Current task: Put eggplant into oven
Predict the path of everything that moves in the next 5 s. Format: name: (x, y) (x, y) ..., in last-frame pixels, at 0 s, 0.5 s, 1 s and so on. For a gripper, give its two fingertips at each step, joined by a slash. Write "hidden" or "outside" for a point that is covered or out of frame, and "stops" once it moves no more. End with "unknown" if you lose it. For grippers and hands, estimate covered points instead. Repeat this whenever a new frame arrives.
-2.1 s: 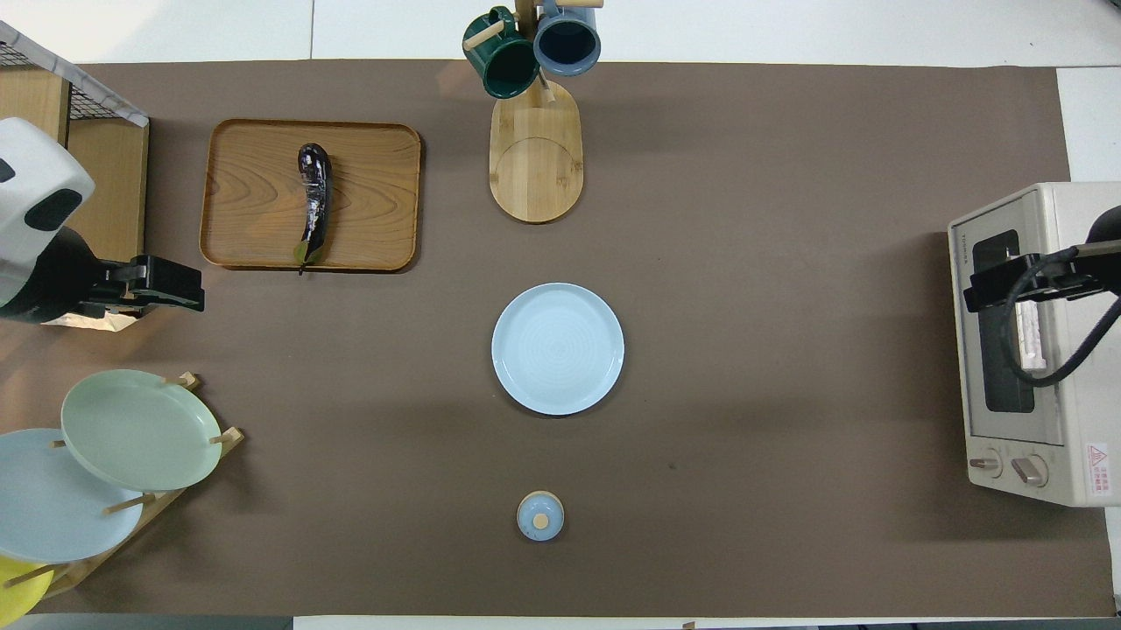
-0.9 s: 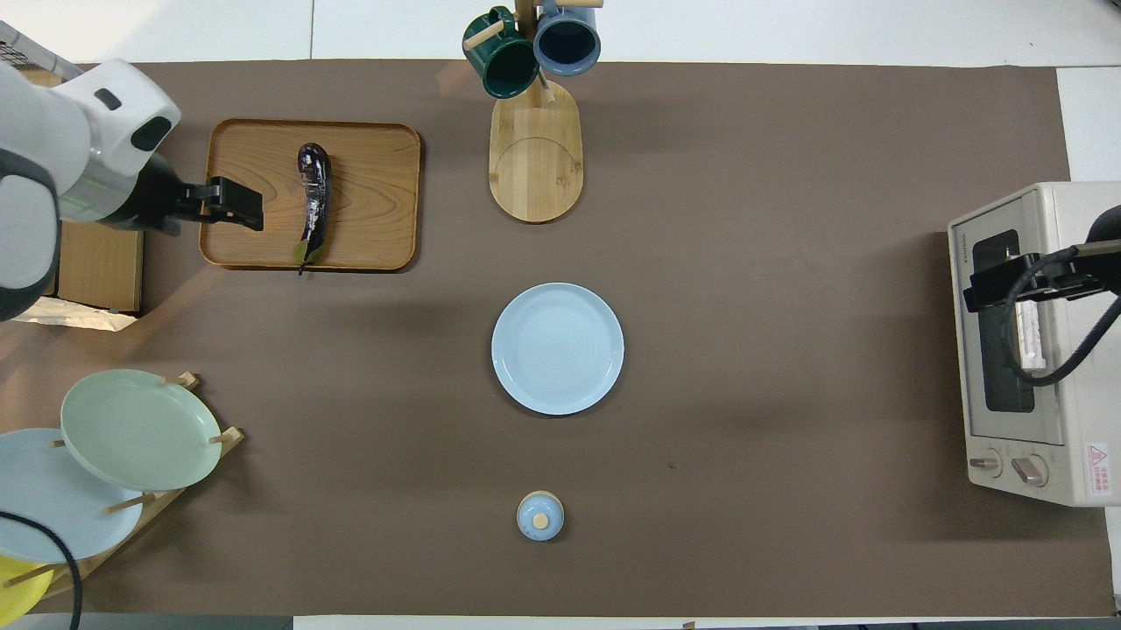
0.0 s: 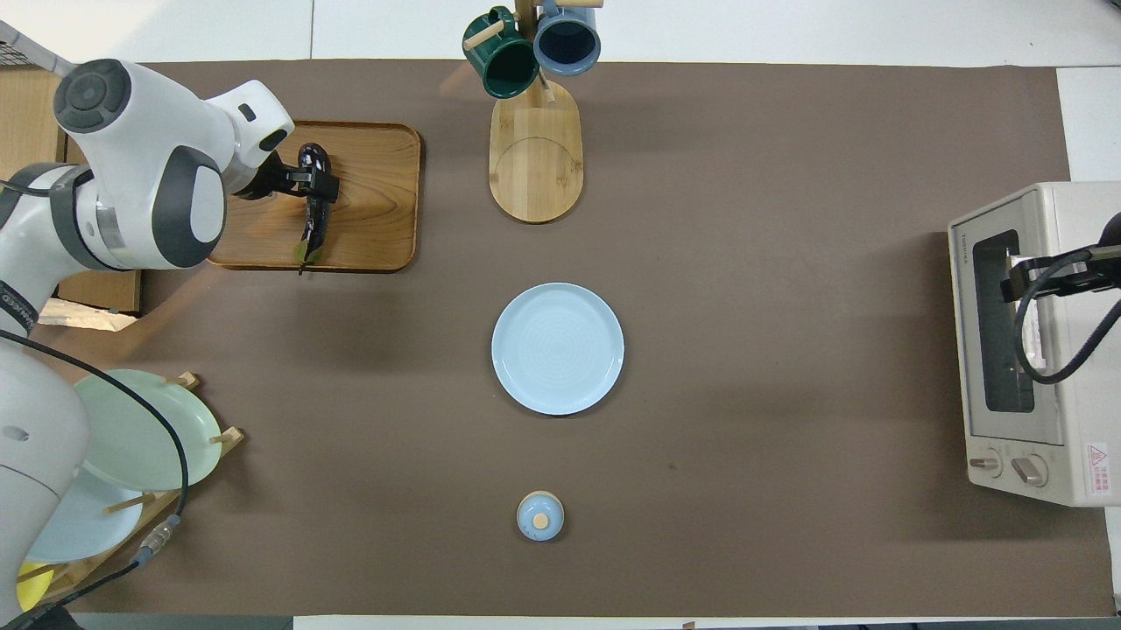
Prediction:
dark purple eggplant: (314, 203) (314, 203) (304, 196) (349, 220) (461, 288) (530, 330) (541, 337) (552, 345) stops
oven door with glass window: (1005, 319) (1005, 319) (1005, 319) (986, 320) (949, 324) (926, 326) (918, 327) (911, 328) stops
robot's left gripper: (327, 192)/(268, 186) (344, 207)/(291, 201) (322, 204)/(304, 202) (321, 200)/(300, 199) (478, 274)/(456, 275) (562, 345)/(542, 346) (572, 350)/(550, 351) (522, 300)/(455, 304) (321, 236)/(246, 240) (226, 277)/(142, 277) (212, 294)/(123, 292)
robot's right gripper: (1035, 288)/(1011, 291) (1032, 307)/(1031, 307) (1029, 311)/(1028, 311) (1011, 313)/(1011, 313) (910, 312)/(910, 312) (860, 314)/(859, 314) (846, 319)/(846, 319) (831, 327)/(805, 326) (781, 307)/(712, 311) (566, 320)/(495, 314) (504, 339)/(443, 335)

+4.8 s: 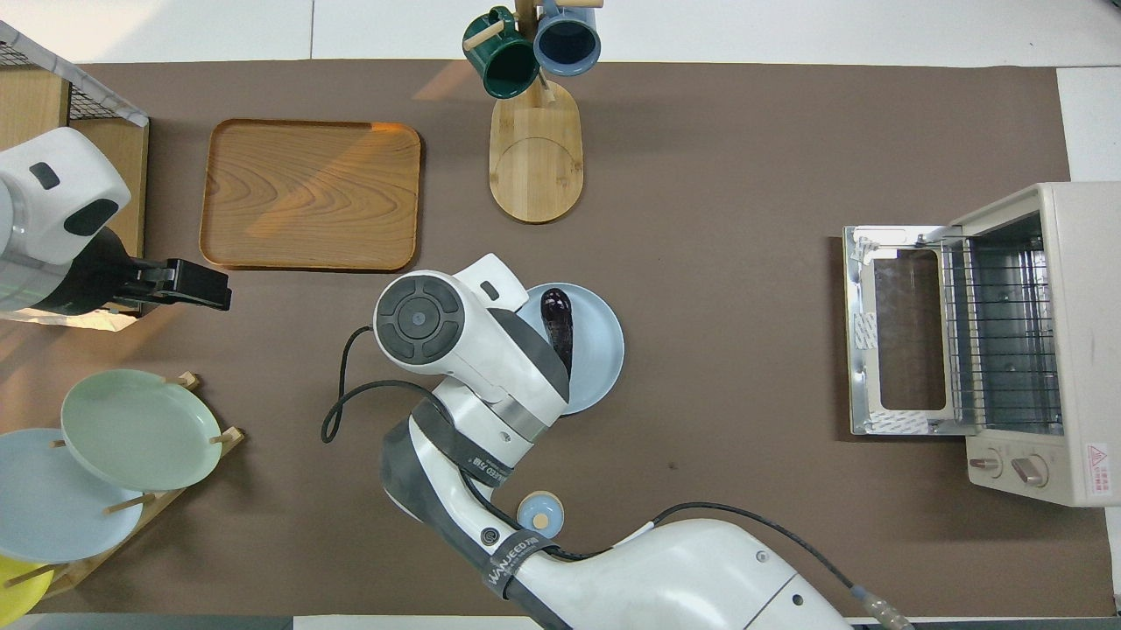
dark purple eggplant: (557, 348) (557, 349) (577, 345) (652, 323) (690, 311) hidden hidden hidden hidden (1005, 336) (1005, 336)
light blue plate: (557, 348) (557, 348) (577, 343) (652, 323) (690, 313) hidden (981, 334) (988, 338) stops
robot's left gripper: (219, 296)/(133, 295) (201, 290)/(110, 288) (202, 297)/(111, 295) stops
robot's right gripper: (499, 338)/(434, 333) (508, 346)/(464, 344) (507, 355)/(505, 355) (560, 342)/(558, 342) (748, 318)/(746, 319) (891, 352)/(889, 353) (922, 354)/(920, 354) (940, 349)/(906, 358) (831, 319)/(817, 324) (822, 335)/(821, 335) (841, 340)/(840, 340)

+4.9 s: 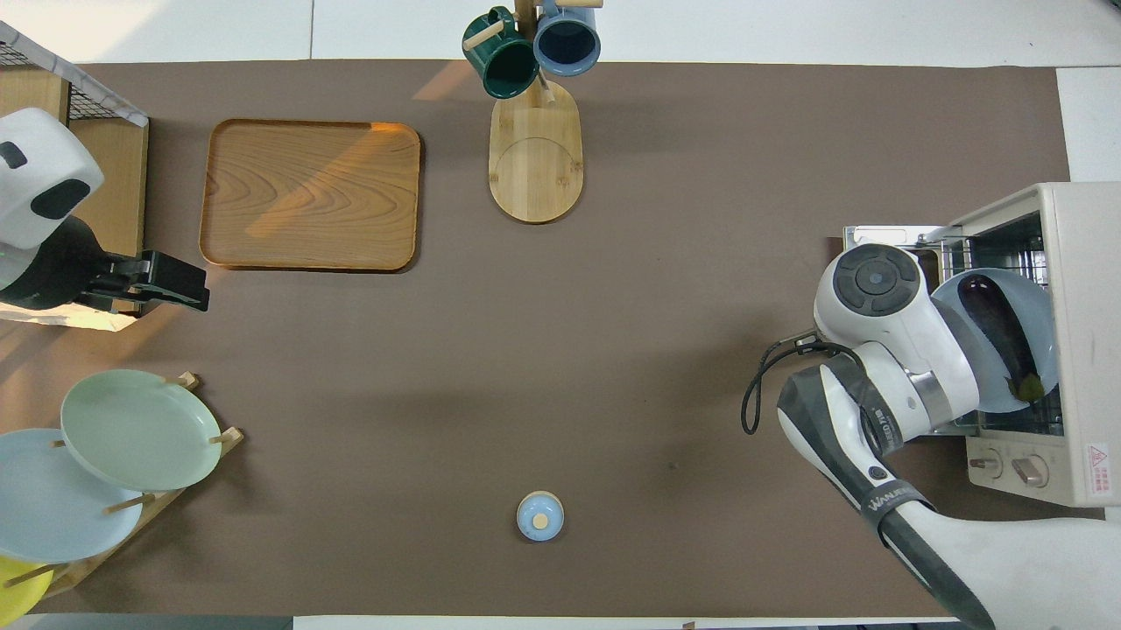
light blue plate: (993, 340) (1012, 341) hidden (1016, 341) stops
oven door with glass window: (907, 329) (933, 326) (987, 320) (1005, 319) stops
robot's right gripper: (840, 340)/(839, 340) (881, 327)/(880, 327) (1011, 314)/(1011, 315) (1049, 326)/(1008, 335) (1080, 293)/(985, 308) (1070, 290)/(976, 306) (1073, 291)/(979, 306) (1075, 290)/(981, 298) (1074, 290)/(980, 297) (1074, 288)/(979, 293) (1056, 288)/(964, 290)

